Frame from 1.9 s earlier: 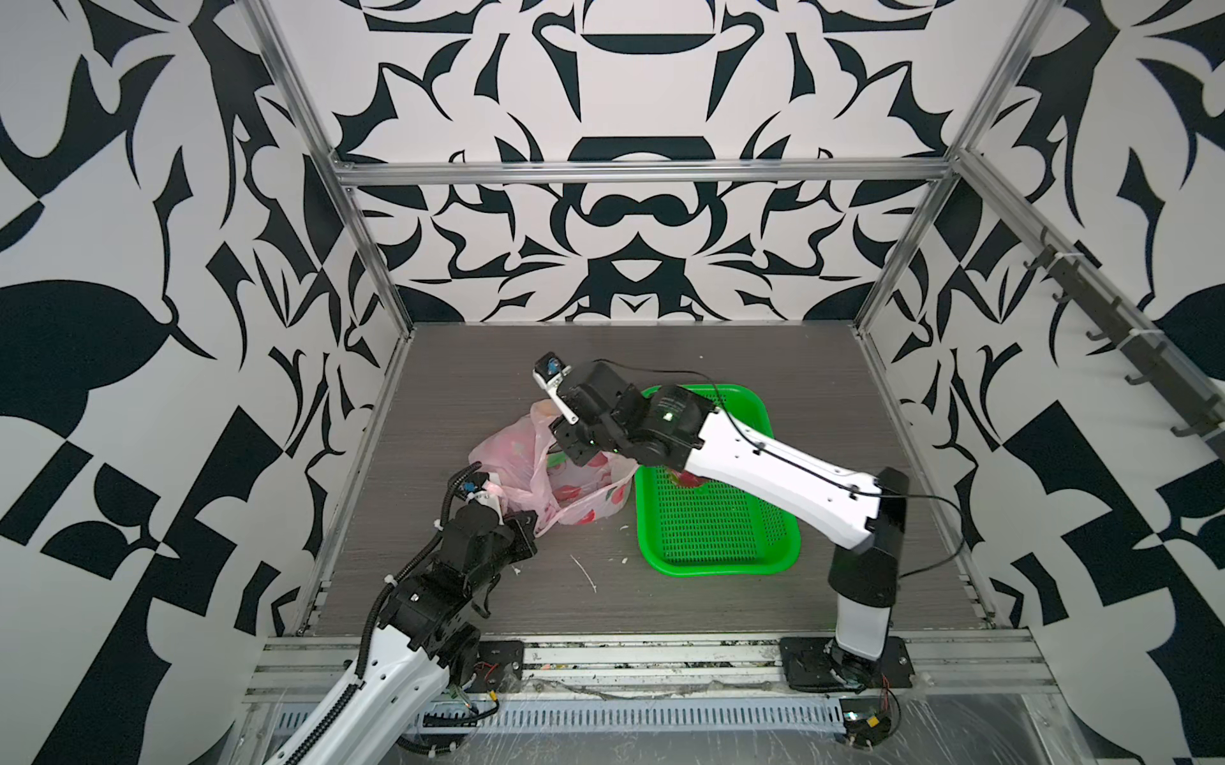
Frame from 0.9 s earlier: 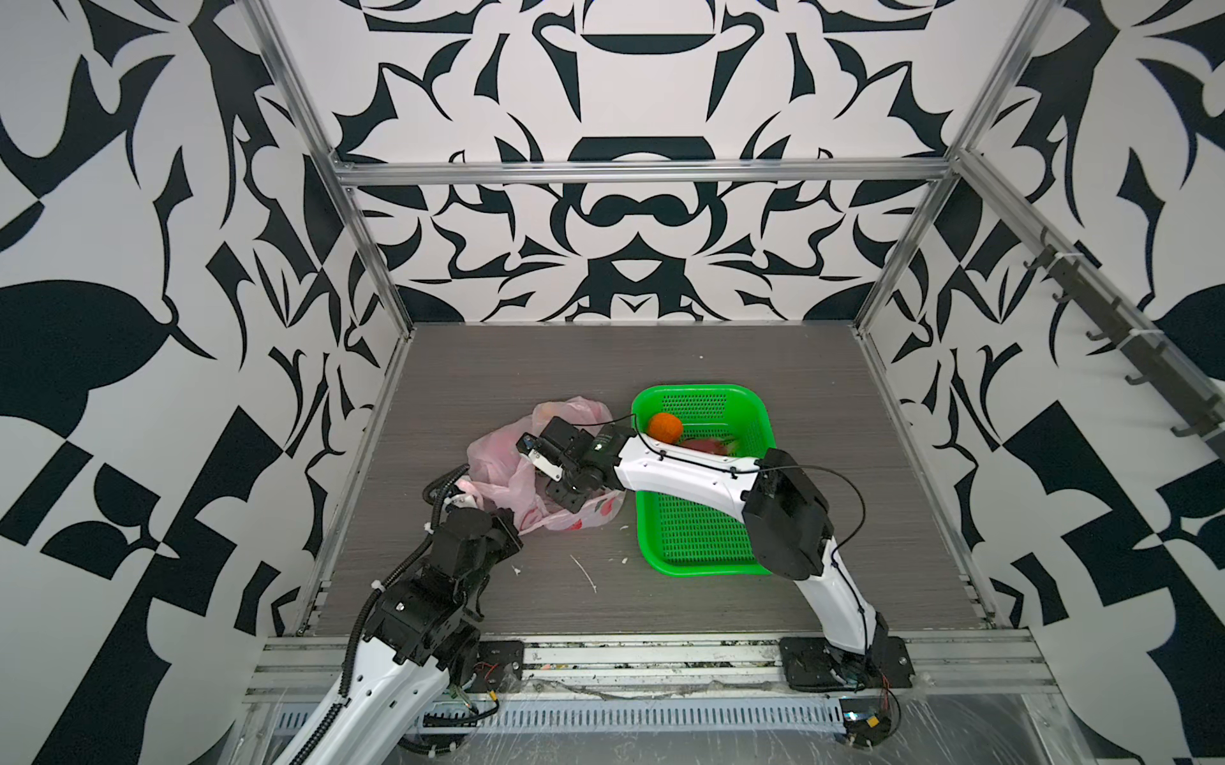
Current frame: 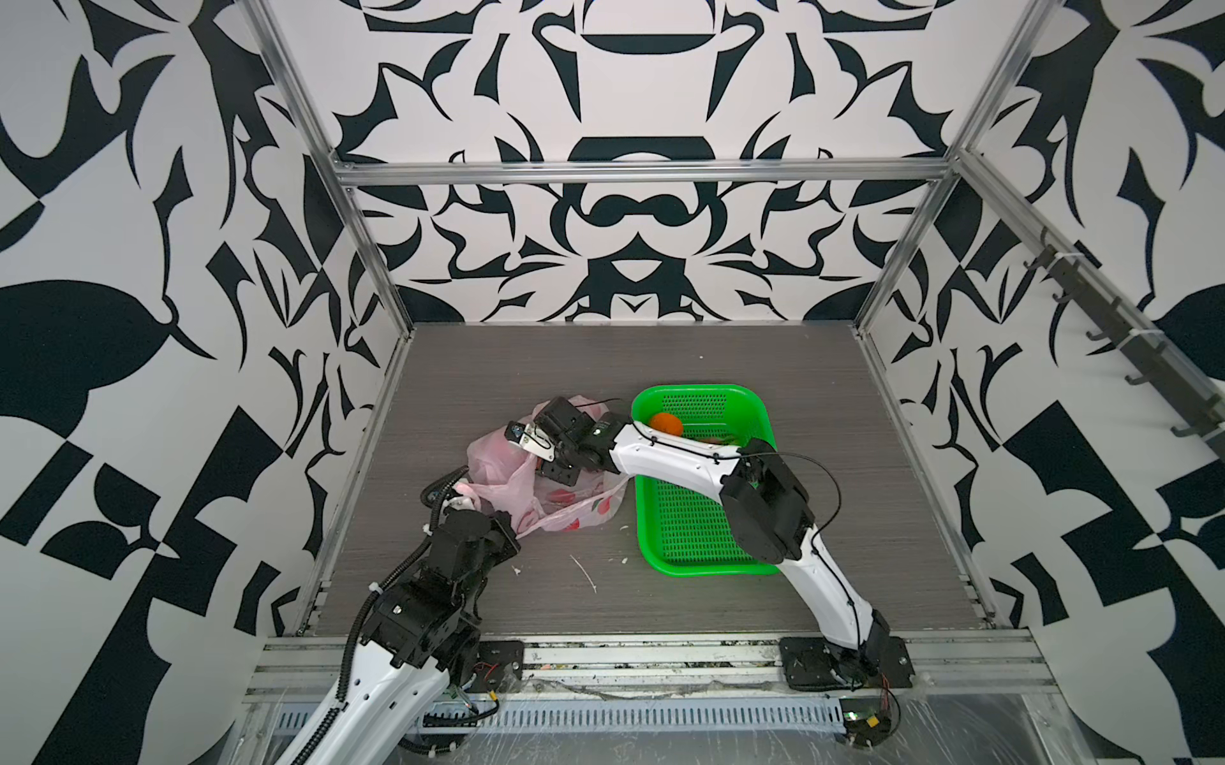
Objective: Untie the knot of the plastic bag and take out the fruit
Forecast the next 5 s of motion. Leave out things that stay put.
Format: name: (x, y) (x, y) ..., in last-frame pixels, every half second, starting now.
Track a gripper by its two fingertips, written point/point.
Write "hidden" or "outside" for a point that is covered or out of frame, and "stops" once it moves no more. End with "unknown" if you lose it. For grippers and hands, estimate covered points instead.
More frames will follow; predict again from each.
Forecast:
right gripper: (553, 484)/(540, 465) (553, 489)/(539, 469) (553, 494)/(538, 473) (557, 497)/(540, 476) (562, 498)/(544, 477) (571, 503)/(549, 480) (581, 512)/(554, 486) (582, 516)/(554, 490) (578, 514)/(553, 486) (566, 505)/(550, 478) (556, 497)/(540, 472)

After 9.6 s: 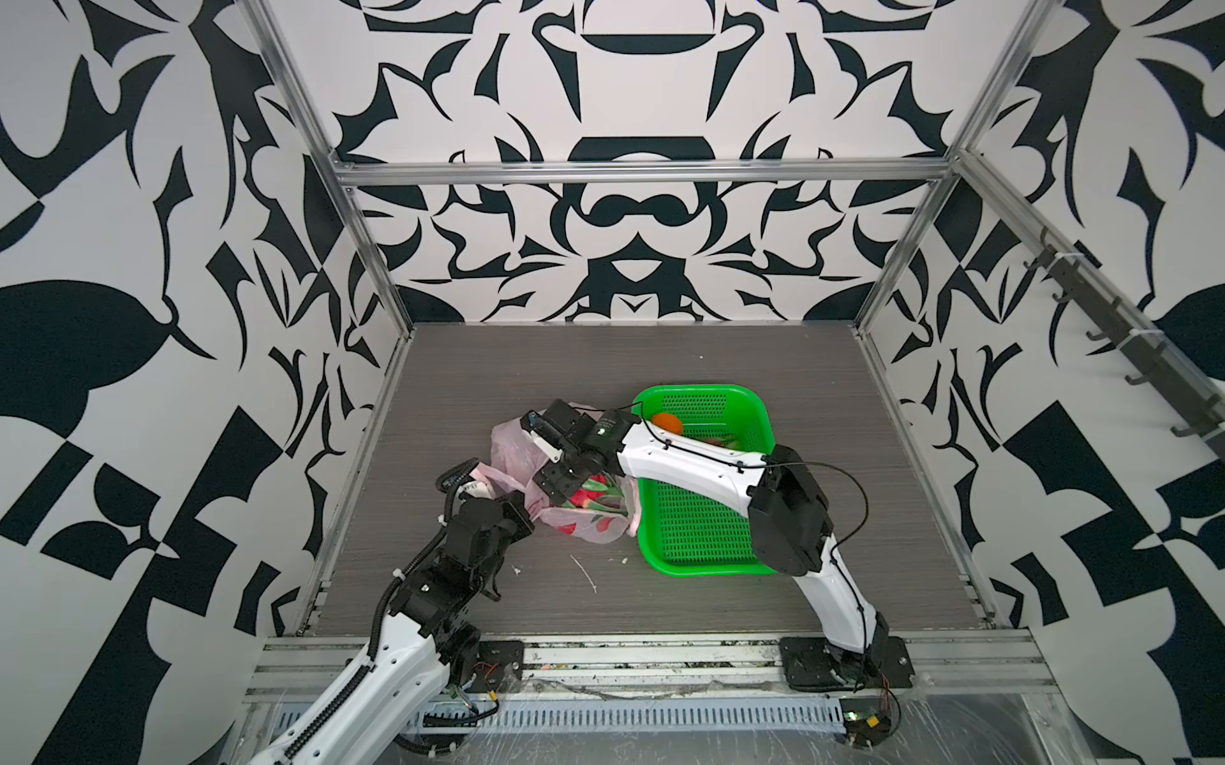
red dragon fruit with green tips: (576, 488) (572, 484) (572, 476) (572, 476) (572, 473) (571, 469) (567, 462) (557, 452) (544, 440) (536, 423) (531, 404)
left gripper: (519, 490)/(523, 493) (519, 480)/(523, 484) (517, 476)/(521, 480) (517, 474)/(521, 478) (519, 465)/(523, 469) (521, 457)/(525, 460) (522, 454)/(526, 458) (519, 461)/(523, 465) (516, 470)/(519, 474) stops
right gripper: (555, 503)/(538, 478) (553, 501)/(540, 472) (551, 493)/(542, 465) (551, 493)/(542, 465) (553, 493)/(543, 463) (555, 492)/(544, 460) (553, 485)/(545, 453) (544, 475)/(536, 442) (532, 465)/(525, 431) (524, 448)/(516, 413) (519, 430)/(510, 395)

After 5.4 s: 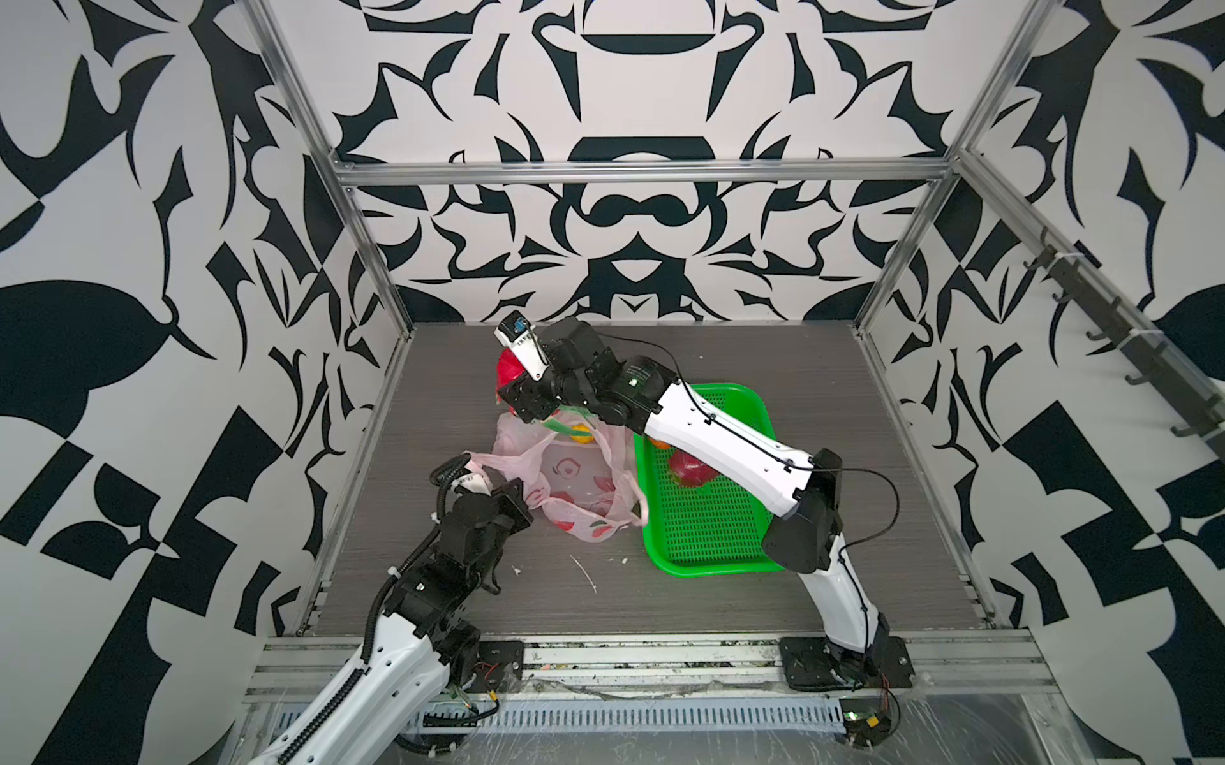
red dragon fruit with green tips: (534, 392) (563, 376) (613, 373) (672, 409) (698, 461) (706, 501) (704, 513) (702, 523) stops
right gripper: (523, 419)/(513, 384) (553, 404)/(544, 370) (601, 400)/(595, 368) (658, 438)/(653, 404) (685, 494)/(681, 458) (689, 528)/(691, 493) (683, 535)/(687, 502) (677, 542)/(683, 509) stops

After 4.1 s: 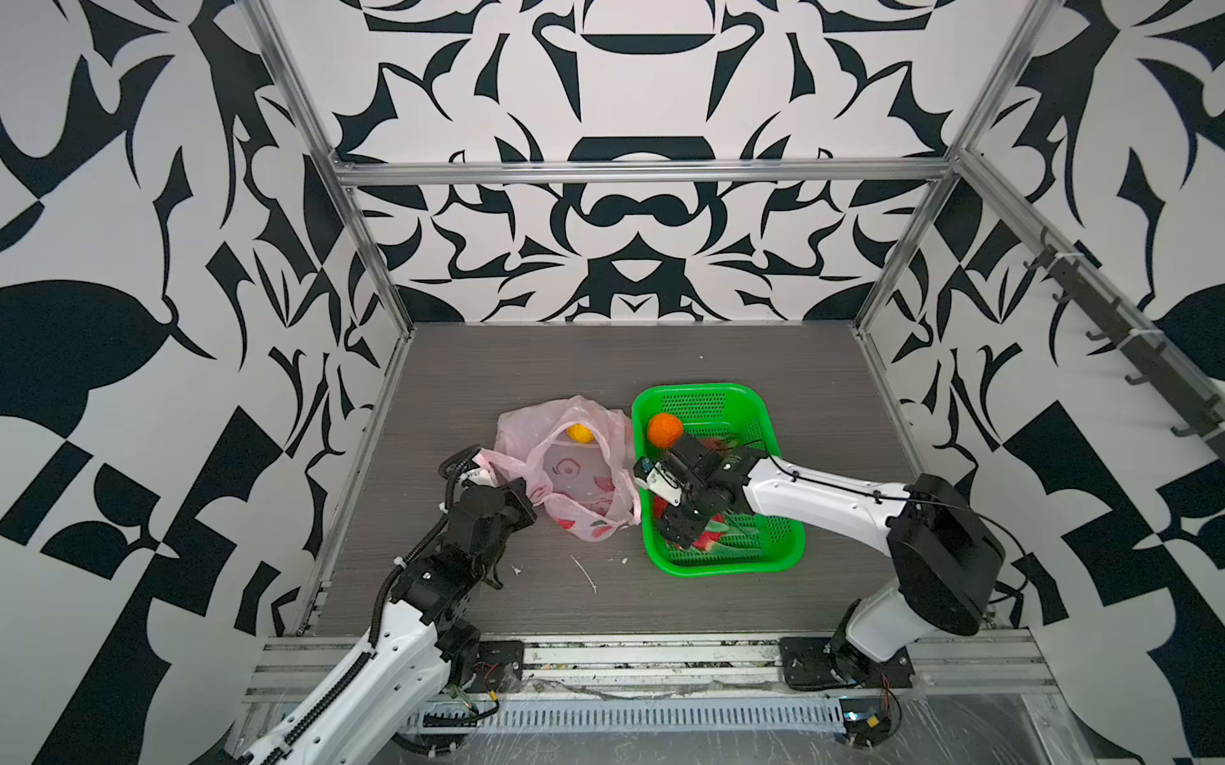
right gripper: (676, 545)/(681, 511) (679, 547)/(683, 511) (683, 549)/(684, 512) (685, 552)/(684, 513) (686, 551)/(677, 508) (690, 522)/(675, 487) (653, 491)/(630, 458) (583, 492)/(560, 461) (557, 490)/(538, 463) (546, 466)/(528, 441) (539, 456)/(523, 433)

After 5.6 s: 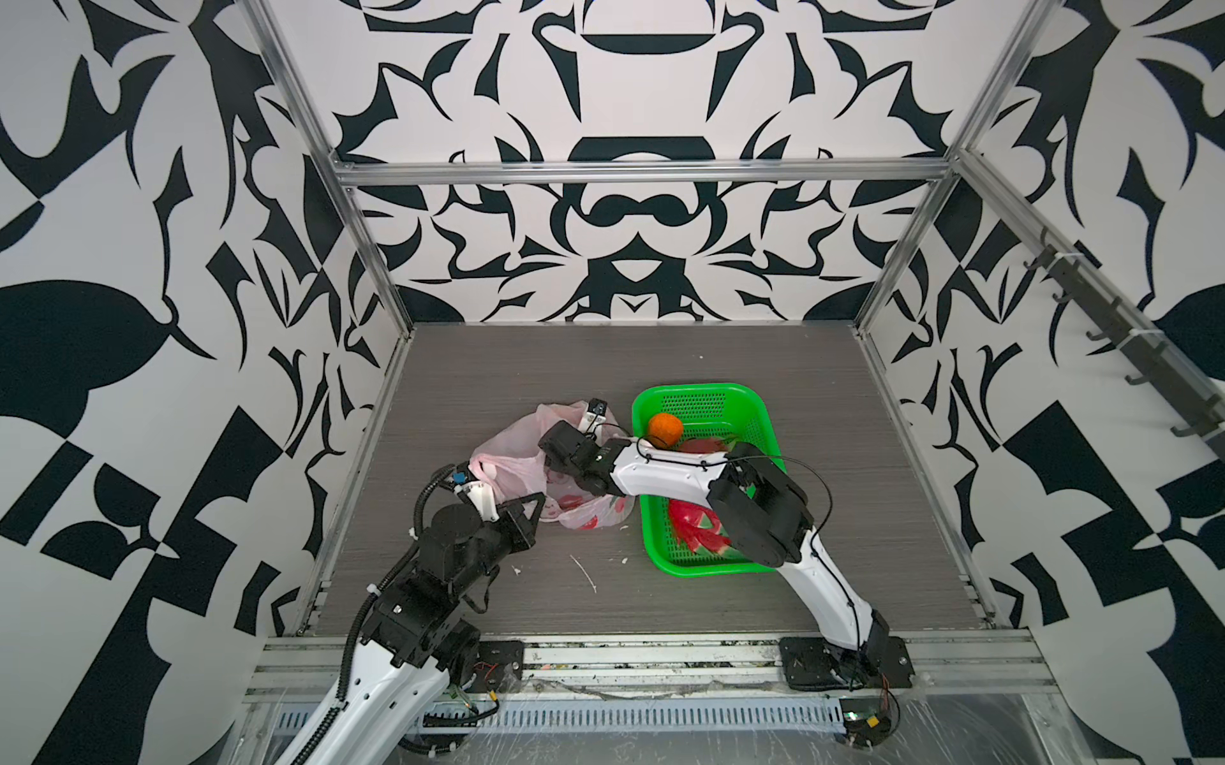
pink plastic bag: (553, 465) (552, 463) (550, 460) (547, 457) (543, 458) (534, 461) (535, 461) (536, 460) (531, 459) stops
left gripper: (544, 492)/(547, 495) (545, 494)/(549, 498) (550, 497)/(554, 501) (556, 500)/(560, 503) (546, 503)/(549, 506) (524, 508)/(528, 512) (531, 504)/(535, 507) (544, 499)/(547, 502) (537, 493)/(541, 496) (517, 490)/(521, 494) (517, 495)/(521, 499)
right gripper: (549, 461)/(542, 438) (551, 460)/(544, 437) (552, 453)/(546, 431) (553, 445)/(547, 424) (552, 448)/(546, 427) (553, 465)/(549, 446) (552, 467)/(548, 448) (553, 462)/(547, 443) (542, 465)/(537, 446) (520, 482)/(513, 464) (547, 470)/(534, 453)

